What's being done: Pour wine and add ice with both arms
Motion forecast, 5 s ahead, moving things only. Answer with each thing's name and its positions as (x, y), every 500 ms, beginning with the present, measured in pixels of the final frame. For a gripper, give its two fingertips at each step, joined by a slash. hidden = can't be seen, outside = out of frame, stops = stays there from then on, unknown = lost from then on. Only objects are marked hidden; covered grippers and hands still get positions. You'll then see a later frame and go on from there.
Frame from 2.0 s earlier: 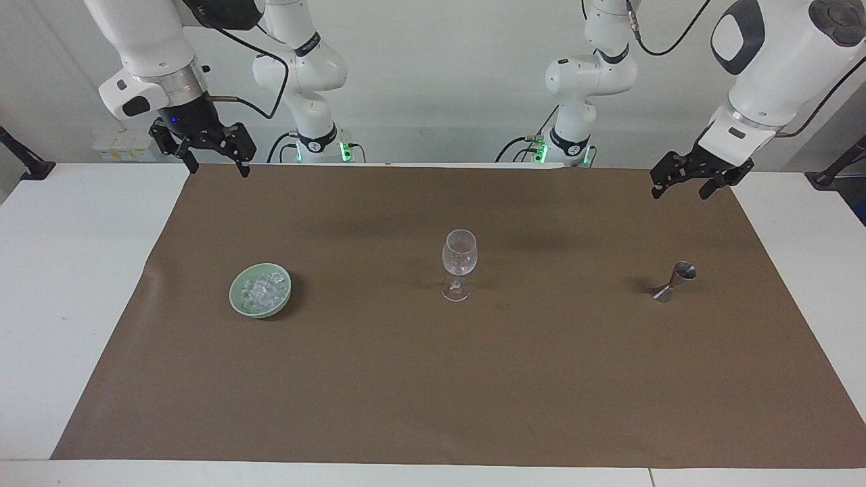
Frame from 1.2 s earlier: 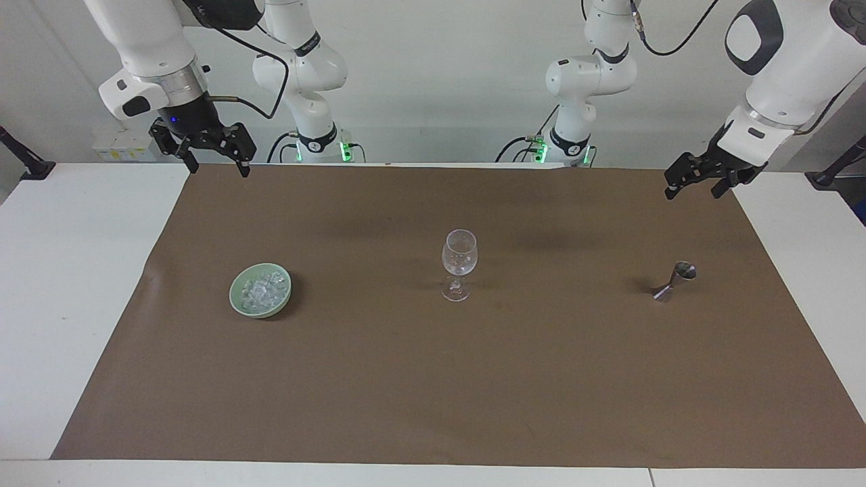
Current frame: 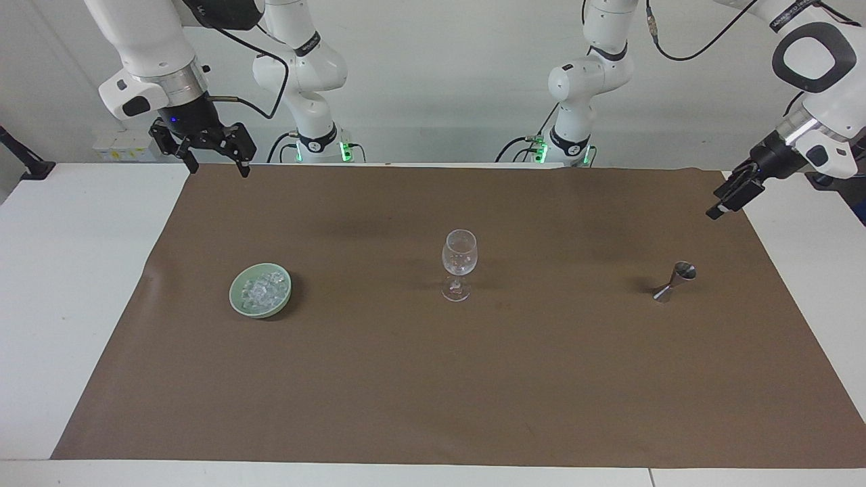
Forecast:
robot's left gripper: (712, 215)/(720, 196) (719, 225)/(709, 206) (724, 231)/(708, 211) (724, 231)/(708, 211) (731, 234)/(708, 215) (741, 247)/(712, 225) (738, 264)/(706, 239) (734, 272)/(702, 247) (728, 280)/(696, 253) (719, 282)/(688, 255) (711, 286)/(681, 260)

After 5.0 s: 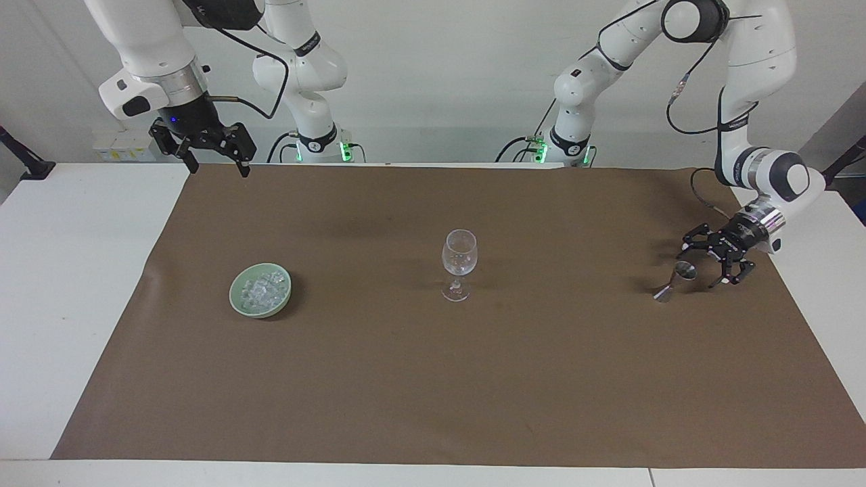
robot's left gripper: (711, 287)/(680, 260) (710, 287)/(680, 260) (706, 288)/(676, 261) (696, 292)/(666, 265) (694, 294)/(664, 267) (687, 296)/(659, 270) (683, 295)/(658, 273) (680, 296)/(658, 275) (677, 295)/(659, 278) (672, 292)/(663, 284) (671, 291)/(664, 285)

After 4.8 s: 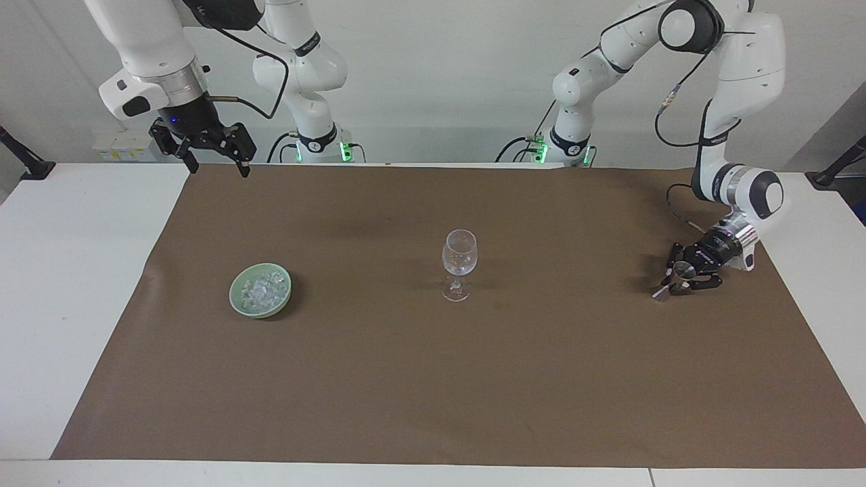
steel jigger: (673, 281) (668, 284) (645, 294) (597, 302) (561, 294) (541, 285) (514, 276) (505, 272) (499, 268) (501, 266) (498, 260)
robot's left gripper: (672, 291)/(665, 285) (669, 293)/(662, 287) (645, 306)/(638, 299) (596, 316)/(589, 309) (559, 306)/(552, 299) (539, 297)/(532, 290) (516, 288)/(510, 282) (505, 281)/(499, 275) (503, 280)/(498, 275) (501, 275)/(496, 271) (500, 269)/(496, 266)

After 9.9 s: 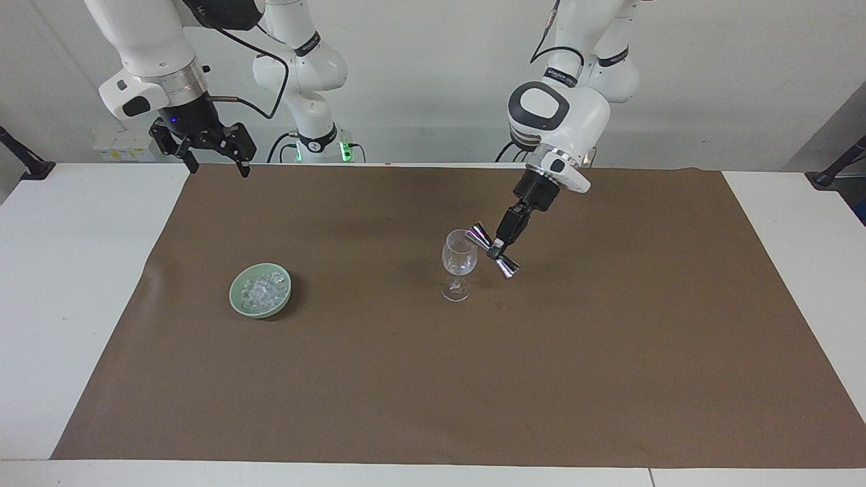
steel jigger: (491, 250) (491, 249) (483, 245) (483, 245) (482, 246) (482, 246) (485, 246) (558, 248) (630, 250) (663, 246) (666, 253)
robot's left gripper: (492, 258)/(493, 259) (491, 257)/(493, 258) (483, 252)/(485, 254) (482, 251)/(485, 254) (480, 252)/(484, 254) (480, 251)/(485, 254) (480, 253)/(484, 255) (534, 264)/(535, 265) (633, 257)/(627, 257) (667, 256)/(659, 252) (669, 266)/(661, 261)
robot's right gripper: (197, 170)/(244, 174) (196, 174)/(243, 178) (193, 177)/(241, 181) (194, 177)/(242, 181) (195, 178)/(243, 182) (195, 178)/(243, 182) (197, 179)/(245, 182) (199, 180)/(247, 183) (209, 201)/(257, 203) (214, 226)/(262, 222) (228, 269)/(272, 257)

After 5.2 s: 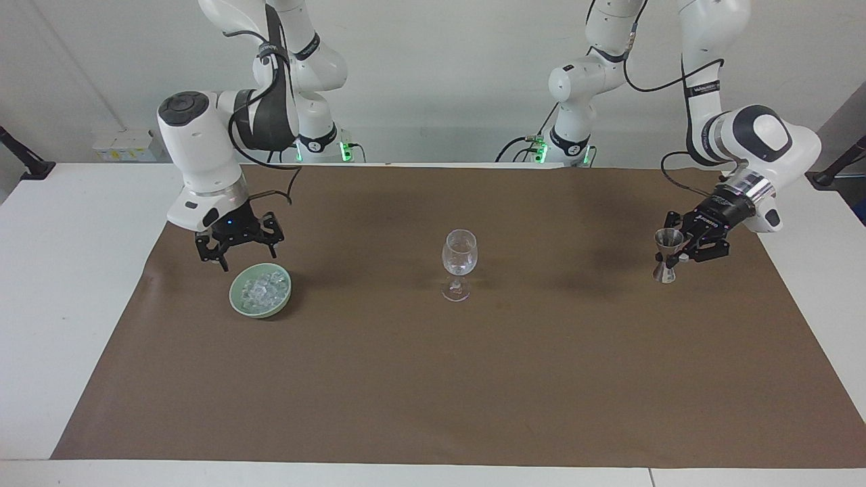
steel jigger: (667, 254) (666, 265) (656, 267) (653, 268) (652, 268) (656, 271) (653, 273) stops
clear ice cube: (256, 288) (256, 288) (256, 288) (256, 288) (256, 288) (256, 288) (256, 288) (256, 288) (251, 281) (265, 264) (320, 244)
robot's left gripper: (673, 271)/(665, 265) (663, 278)/(656, 272) (654, 279)/(647, 272) (650, 278)/(644, 272) (648, 279)/(642, 272) (652, 283)/(646, 276) (649, 284)/(643, 277) stops
robot's right gripper: (227, 277)/(270, 263) (238, 294)/(277, 277) (240, 298)/(277, 280) (243, 301)/(277, 285) (249, 300)/(273, 289) (247, 300)/(270, 289) (249, 298)/(267, 290) (252, 295)/(265, 289) (245, 285)/(259, 279) (254, 267)/(269, 264) (312, 247)/(327, 246)

